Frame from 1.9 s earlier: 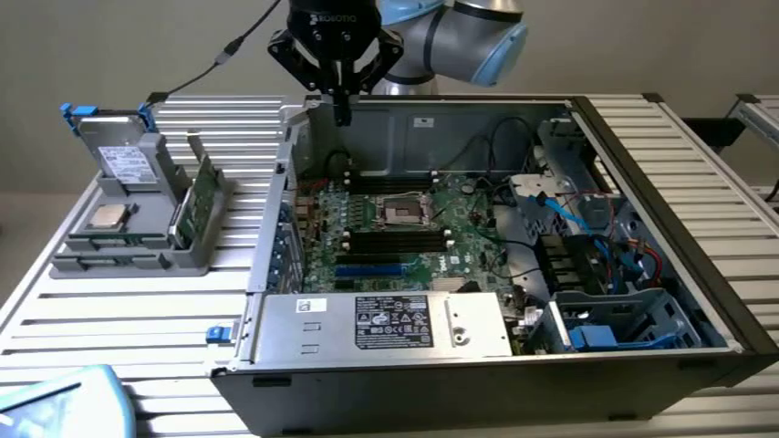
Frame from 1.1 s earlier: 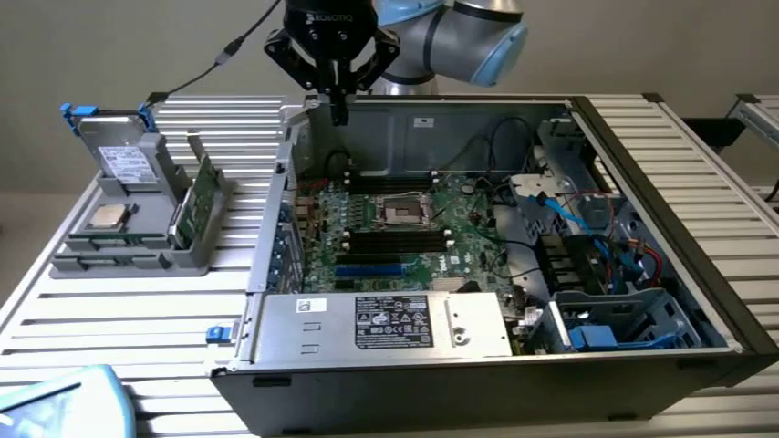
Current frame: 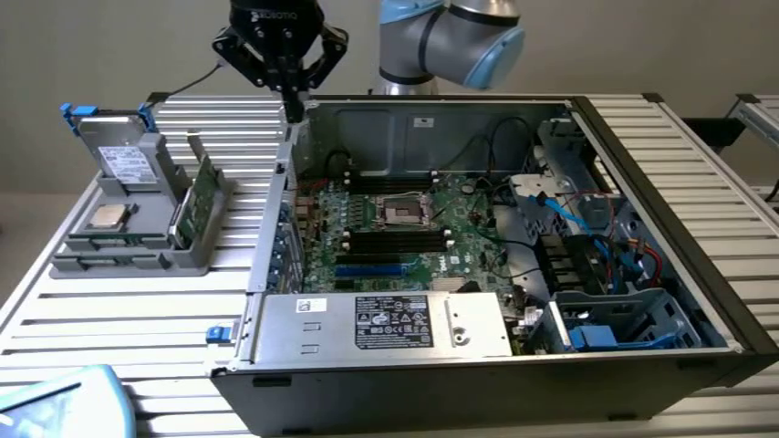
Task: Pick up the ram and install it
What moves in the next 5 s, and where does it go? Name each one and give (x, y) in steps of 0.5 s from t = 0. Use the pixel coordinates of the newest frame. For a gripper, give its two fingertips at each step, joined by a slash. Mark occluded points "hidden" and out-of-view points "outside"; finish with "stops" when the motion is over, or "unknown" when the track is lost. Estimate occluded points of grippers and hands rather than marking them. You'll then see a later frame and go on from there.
gripper: (299, 116)/(298, 116) (278, 115)/(278, 115) (257, 115)/(257, 115) (235, 116)/(235, 116) (214, 116)/(213, 116) (192, 117)/(192, 117) (170, 118)/(170, 118) (148, 118)/(147, 118) (124, 118)/(124, 118) (101, 119)/(101, 118) (85, 120)/(84, 120)

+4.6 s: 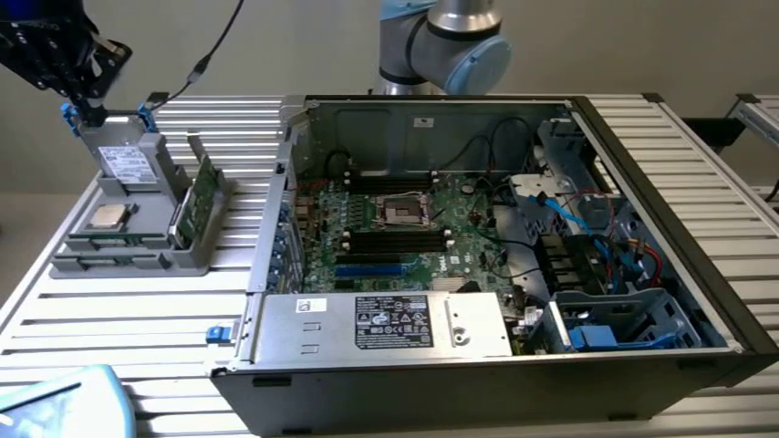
gripper: (97, 119)/(97, 118) (82, 120)/(82, 120) (75, 126)/(74, 126) (71, 131)/(71, 131) (72, 133)/(71, 133) (80, 134)/(79, 134) (72, 133)/(71, 133) (64, 133)/(64, 133) (62, 134)/(62, 134) (63, 135)/(62, 135) (68, 131)/(68, 131)

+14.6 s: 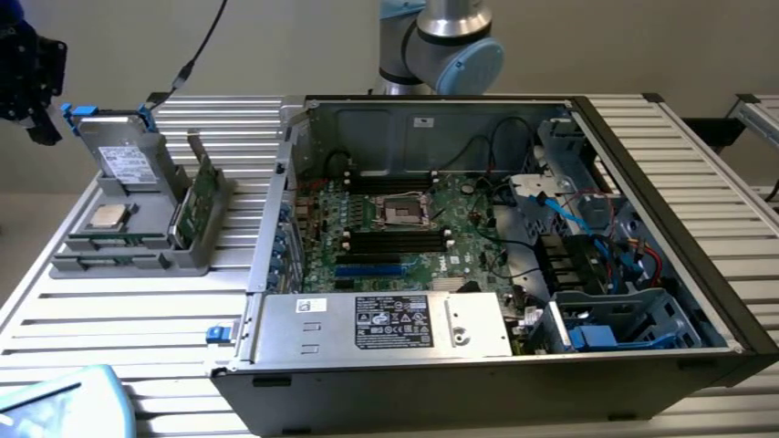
gripper: (48, 138)/(48, 138) (49, 140)/(49, 140) (51, 142)/(50, 142) (52, 143)/(52, 144) (53, 145)/(53, 145) (55, 146)/(54, 146) (56, 144)/(53, 148) (59, 145)/(54, 153) (63, 153)/(59, 160) (68, 159)/(63, 167) (70, 166)/(63, 178)

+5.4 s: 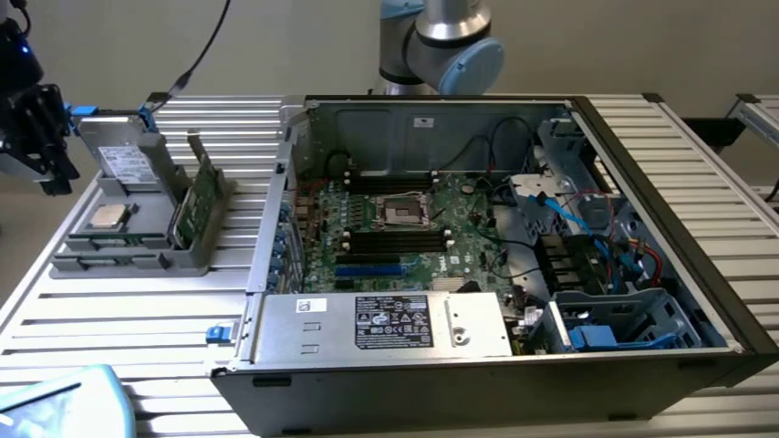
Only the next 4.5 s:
gripper: (68, 176)/(61, 189) (69, 182)/(62, 196) (71, 189)/(64, 203) (74, 196)/(68, 210) (77, 203)/(71, 217) (83, 212)/(77, 226) (92, 218)/(86, 232) (96, 222)/(91, 237) (100, 227)/(95, 241) (104, 231)/(99, 245)

